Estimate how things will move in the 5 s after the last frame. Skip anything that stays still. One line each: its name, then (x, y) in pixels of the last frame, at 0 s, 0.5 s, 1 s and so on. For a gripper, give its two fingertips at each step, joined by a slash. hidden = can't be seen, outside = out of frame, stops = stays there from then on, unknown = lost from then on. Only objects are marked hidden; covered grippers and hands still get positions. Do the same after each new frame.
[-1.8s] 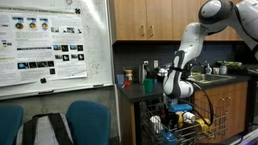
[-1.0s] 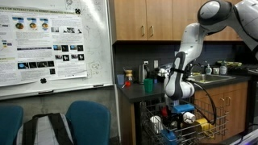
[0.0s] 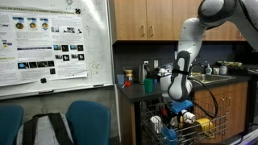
gripper: (179, 124)/(170, 129) (182, 119)/(173, 125) (186, 121)/(177, 127) (182, 121)/(173, 127) (180, 125)/(171, 131) (178, 124)/(169, 130) (178, 123)/(170, 129) (180, 128)/(172, 134) (177, 132)/(173, 135) (178, 133)/(175, 135) (178, 131)/(175, 133)

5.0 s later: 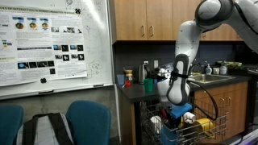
blue plastic bowl: (169, 135) (170, 130) (169, 124) (168, 120) (167, 132) (167, 135) stops
gripper: (178, 131)/(175, 133) (178, 128)/(176, 130) (178, 121)/(175, 123) (174, 111)/(172, 112) (169, 102)/(166, 103) (172, 110)/(166, 111) (177, 119)/(166, 122) (179, 124)/(168, 127) (180, 127)/(169, 130) (180, 130)/(169, 134) (179, 132)/(169, 135)

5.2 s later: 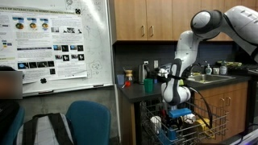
blue plastic bowl: (167, 135) (167, 135) (167, 135) (167, 133) (167, 129) (167, 126) (168, 123) (169, 121) (169, 121) (169, 120) (169, 118)
gripper: (179, 133)/(168, 136) (177, 135)/(171, 136) (176, 135)/(172, 136) (176, 132)/(172, 133) (176, 126)/(171, 128) (175, 121)/(171, 123) (174, 118)/(170, 119) (175, 116)/(171, 117) (178, 117)/(174, 117) (178, 118)/(173, 118) (179, 117)/(174, 116)

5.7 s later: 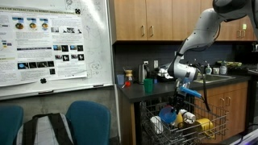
blue plastic bowl: (168, 115) (167, 113) (167, 113) (167, 112) (166, 106) (163, 98) (156, 93) (150, 89) (144, 89) (139, 89) (137, 89)
gripper: (177, 115)/(173, 114) (176, 113)/(172, 111) (176, 113)/(172, 112) (176, 113)/(172, 111) (175, 107)/(171, 105) (172, 100)/(168, 98) (165, 92)/(161, 91) (159, 90)/(156, 88) (152, 90)/(149, 88) (147, 90)/(144, 88) (145, 90)/(142, 87)

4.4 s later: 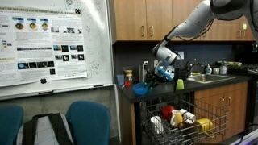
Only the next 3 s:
gripper: (148, 90)/(145, 88) (145, 90)/(142, 87) (144, 90)/(141, 88) (146, 91)/(140, 87) (149, 93)/(141, 88) (153, 94)/(144, 91) (162, 94)/(152, 93)

